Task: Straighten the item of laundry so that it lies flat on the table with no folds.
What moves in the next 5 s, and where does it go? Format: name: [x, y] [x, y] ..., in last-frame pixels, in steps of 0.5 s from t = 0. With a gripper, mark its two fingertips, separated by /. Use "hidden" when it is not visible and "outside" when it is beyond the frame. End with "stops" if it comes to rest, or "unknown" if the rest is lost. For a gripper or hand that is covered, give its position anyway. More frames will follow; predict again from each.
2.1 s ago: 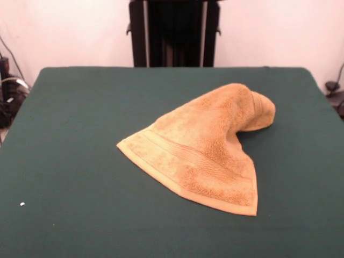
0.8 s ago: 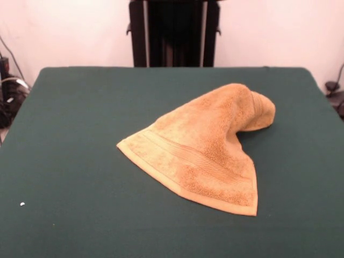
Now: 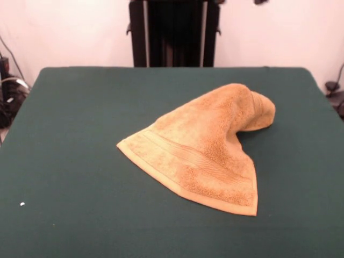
gripper: [253, 13]/[224, 12] [306, 49]/[268, 48] outside/[313, 87] [290, 114]/[250, 109] [130, 120]/[111, 112] [98, 120]/[83, 111] [129, 127]/[112, 118] [155, 139]/[136, 131] [175, 151]/[154, 144] [185, 186]/[167, 178] [197, 207]/[181, 198]

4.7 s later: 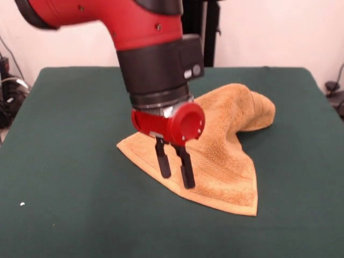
orange towel: [201, 149] [201, 149] [201, 149] [201, 149] [201, 149] [202, 150] [203, 151] [205, 154] [208, 159] stops
gripper: [191, 203]/[175, 194] [211, 206]/[195, 198] [229, 190]/[213, 184] [231, 181]/[214, 175] [234, 197]/[218, 190] [238, 208]/[223, 201] [238, 208]/[223, 201] [235, 211]/[235, 211] [245, 216]/[245, 216] [261, 215]/[242, 209] [265, 212]/[244, 203]

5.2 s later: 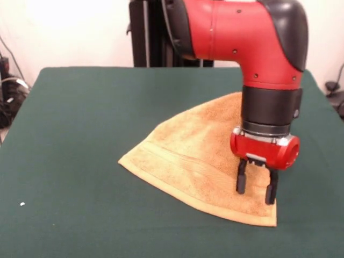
orange towel: [210, 160] [209, 162] [209, 168] [207, 172] [205, 174] [205, 169] [210, 149] [220, 125] [220, 111] [182, 62] [158, 82]
gripper: [261, 215]/[240, 205] [240, 232]/[222, 219] [233, 240]/[216, 226] [215, 236]/[214, 235] [205, 238]/[205, 238] [206, 225]/[206, 225] [218, 156]/[218, 156] [224, 62]/[224, 62] outside outside outside

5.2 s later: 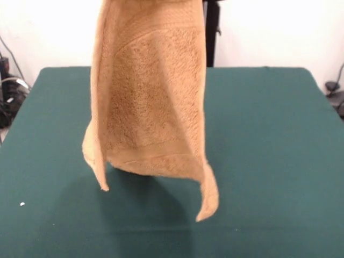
orange towel: [149, 90] [170, 85] [194, 74] [199, 88] [196, 93] [196, 77] [192, 71] [193, 68] [211, 85] [230, 116] [243, 146]
gripper: outside outside outside outside [186, 1]/[186, 1] outside outside outside outside outside [255, 31]/[255, 31]

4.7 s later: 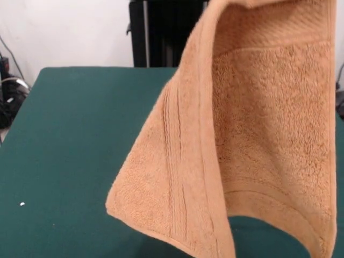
orange towel: [235, 129] [244, 157] [237, 187] [216, 193] [205, 187] [206, 170] [195, 155] [189, 150] [190, 154] [183, 162] [178, 167]
gripper: outside [258, 44]/[258, 44] [227, 96]/[227, 96] [197, 123]/[197, 123] [186, 108]/[186, 108] [183, 77]/[183, 77] [179, 59]/[179, 59] [175, 59]/[175, 59] [179, 64]/[179, 64] [170, 80]/[170, 80] [162, 91]/[162, 91]

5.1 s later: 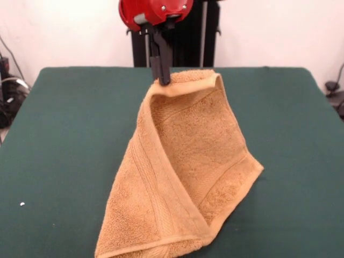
orange towel: [177, 168] [175, 175] [173, 180] [171, 184] [169, 186] [169, 187] stops
gripper: [162, 94]/[162, 94] [167, 108]/[167, 108] [162, 115]/[162, 115] [151, 123]/[151, 123] [144, 129]/[144, 129] [145, 131]/[145, 131] [147, 134]/[147, 134] [150, 138]/[150, 138] [144, 138]/[144, 138] [136, 138]/[136, 138] [140, 139]/[140, 139]

